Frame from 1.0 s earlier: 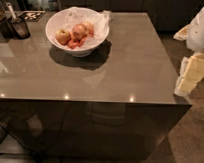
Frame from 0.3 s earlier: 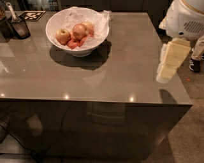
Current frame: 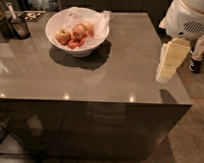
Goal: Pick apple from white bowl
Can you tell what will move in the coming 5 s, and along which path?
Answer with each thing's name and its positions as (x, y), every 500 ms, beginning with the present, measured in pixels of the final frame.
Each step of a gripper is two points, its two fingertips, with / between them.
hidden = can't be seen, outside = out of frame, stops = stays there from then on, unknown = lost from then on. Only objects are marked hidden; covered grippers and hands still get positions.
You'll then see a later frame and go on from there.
robot gripper: (162, 81)/(160, 27) (130, 56)/(136, 9) (113, 43)/(122, 1) (103, 36)/(113, 0) (93, 25)/(104, 0) (83, 20)/(95, 1) (73, 24)/(86, 5) (74, 29)/(87, 12) (73, 30)/(85, 13) (70, 33)/(84, 17) (71, 37)/(84, 20)

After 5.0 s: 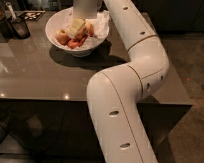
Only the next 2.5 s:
red-yellow apple: (80, 32) (80, 32) (80, 32) (81, 31) (80, 31) (76, 24)
robot gripper: (71, 37)/(84, 20) (72, 39)/(86, 22) (74, 39)/(86, 25) (77, 39)/(84, 27) (77, 39)/(84, 27) (73, 32)/(80, 20)

